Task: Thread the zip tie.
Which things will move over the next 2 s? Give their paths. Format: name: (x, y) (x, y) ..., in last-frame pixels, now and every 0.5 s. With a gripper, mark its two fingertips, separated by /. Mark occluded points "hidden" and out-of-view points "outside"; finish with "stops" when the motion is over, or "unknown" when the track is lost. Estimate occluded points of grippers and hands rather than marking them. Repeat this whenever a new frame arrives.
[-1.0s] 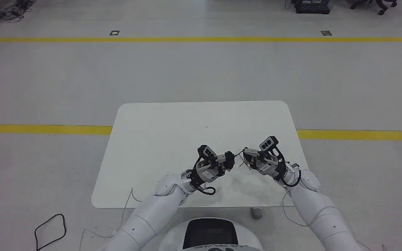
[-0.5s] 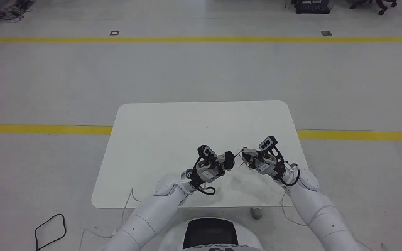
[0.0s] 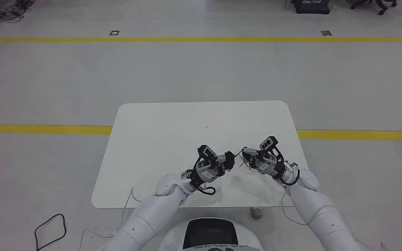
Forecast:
black zip tie: (237, 154) (236, 154) (234, 154) (231, 154) (226, 154)
robot's right gripper: (242, 149)/(242, 149) (244, 146)/(244, 146) (260, 136)/(248, 145) (282, 133)/(254, 147) (283, 133)/(255, 147)

